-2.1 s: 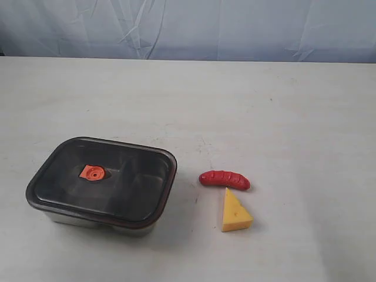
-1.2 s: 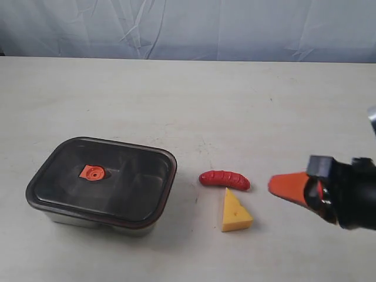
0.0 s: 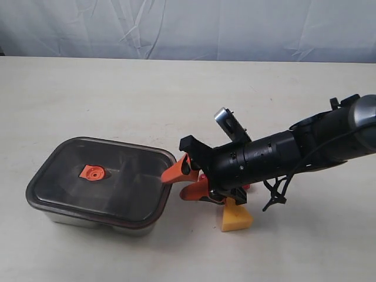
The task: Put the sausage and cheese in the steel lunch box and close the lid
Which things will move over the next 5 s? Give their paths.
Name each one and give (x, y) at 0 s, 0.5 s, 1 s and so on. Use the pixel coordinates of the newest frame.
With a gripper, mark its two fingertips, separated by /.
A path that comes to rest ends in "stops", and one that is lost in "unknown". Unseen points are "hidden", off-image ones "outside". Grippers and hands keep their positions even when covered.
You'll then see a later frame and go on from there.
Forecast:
dark transparent lid with orange valve: (102, 180) (102, 180) (102, 180) (102, 180) (102, 180) (99, 180) (98, 168) (174, 144) (271, 120) (306, 138) (325, 167)
robot's right gripper: (162, 178)/(182, 194) (160, 178)/(180, 195) (157, 178)/(177, 195) (158, 178)/(178, 195) (163, 180)/(171, 187) (163, 181)/(166, 184) (156, 161)/(158, 163) (162, 103)/(163, 103) (245, 77)/(245, 77) (328, 175)/(329, 175) (293, 190)/(302, 188)

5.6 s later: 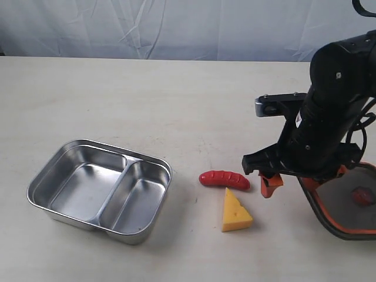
dark transparent lid with orange valve: (348, 201) (355, 204) (357, 208) (341, 216) stops
yellow cheese wedge: (235, 214) (235, 214) (235, 214) (235, 214) (235, 214) (238, 215) (228, 208) (189, 194) (145, 185) (137, 194) (137, 194)
robot's right gripper: (264, 193)/(304, 187) (299, 200)/(339, 186) (287, 206)/(308, 201) (230, 205)/(264, 204) (222, 198)/(256, 195) (217, 212)/(249, 209) (215, 228)/(241, 224) (126, 158)/(152, 155) (127, 178)/(151, 174) (122, 183)/(161, 174) (223, 158)/(256, 133)

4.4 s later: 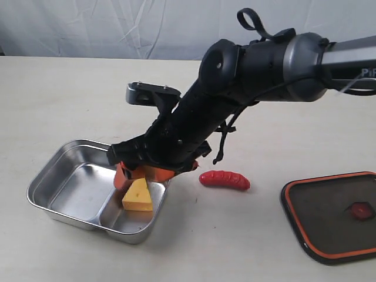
steel two-compartment lunch box: (100, 190) (100, 190) (100, 190) (100, 190) (100, 190) (100, 190) (100, 190) (100, 189) (101, 187) (103, 182) (103, 182)
red sausage: (224, 180) (224, 180) (224, 180) (223, 177) (222, 136) (110, 154) hidden hidden hidden (89, 168) (89, 168)
yellow cheese wedge: (137, 194) (137, 194) (137, 194) (137, 194) (137, 194) (137, 194) hidden hidden hidden hidden (143, 178)
robot's right gripper: (117, 183)/(156, 177) (215, 153)/(250, 130) (224, 186)/(250, 159) (230, 190)/(241, 177) (224, 151)/(239, 140) (93, 165)/(110, 153) (90, 189)/(106, 177) (70, 251)/(70, 251) (139, 248)/(139, 248) (161, 230)/(161, 230) (281, 225)/(281, 225)

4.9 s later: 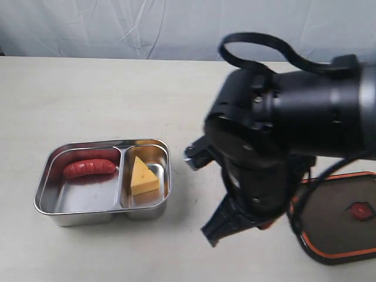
dark transparent lid with orange valve: (341, 216) (341, 216) (341, 216) (341, 216) (341, 216) (344, 220) (338, 212) (312, 176) (255, 97) (141, 79) (96, 82)
robot's left gripper: outside outside outside outside outside outside outside outside outside (36, 164)/(59, 209) (49, 165)/(70, 213)
robot's right gripper: (258, 217)/(258, 217) (303, 226)/(303, 226) (287, 208)/(287, 208) (281, 214)/(308, 208) (286, 225)/(310, 219) (289, 229)/(297, 227) (293, 211)/(301, 210) (265, 182)/(273, 181) (235, 62)/(241, 68) (107, 40)/(115, 50) outside/(9, 28)

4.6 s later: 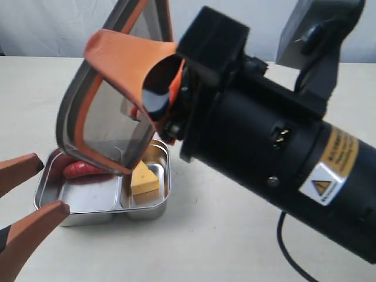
dark transparent lid with orange valve: (116, 79) (91, 83) (66, 87) (65, 101) (81, 122) (77, 115) (73, 107) (76, 109) (70, 106) (60, 101) (66, 110)
robot's left gripper: (40, 165)/(62, 210) (45, 160)/(68, 205) (37, 152)/(46, 165) (34, 149)/(44, 160) (25, 136)/(37, 148) (15, 118)/(27, 129) (22, 114)/(33, 127) (18, 108)/(29, 121) outside (4, 94)/(11, 107) (12, 97)/(18, 111)
robot's right gripper: (89, 43)/(97, 53) outside outside outside (128, 159)/(128, 159) (175, 161)/(176, 161) (245, 128)/(245, 128) (236, 113)/(236, 113) (174, 103)/(174, 103) (173, 112)/(173, 112) (163, 127)/(169, 126)

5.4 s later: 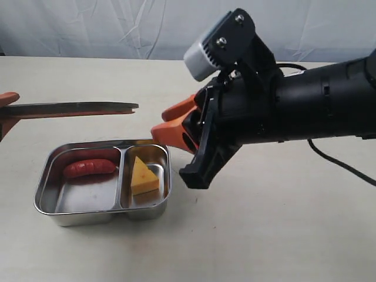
dark transparent lid with orange valve: (66, 110) (66, 110) (66, 111) (69, 116) (73, 119) (85, 100) (112, 117) (110, 129) (99, 153) (96, 164) (100, 162)
robot's left gripper: (12, 98)/(18, 112) (12, 99)/(19, 113) (12, 100)/(19, 114) (23, 106)/(30, 120) (26, 106)/(33, 121) (25, 98)/(53, 137) outside/(13, 118) outside outside (16, 118)/(41, 128) (35, 130)/(55, 141)
robot's right gripper: (153, 136)/(166, 118) (97, 123)/(111, 95) (83, 129)/(90, 99) (73, 127)/(79, 100) (76, 122)/(77, 109) (91, 108)/(92, 96) (128, 126)/(127, 116) (136, 134)/(134, 126) (106, 183)/(102, 177) (118, 181)/(115, 175) (120, 180)/(117, 173)

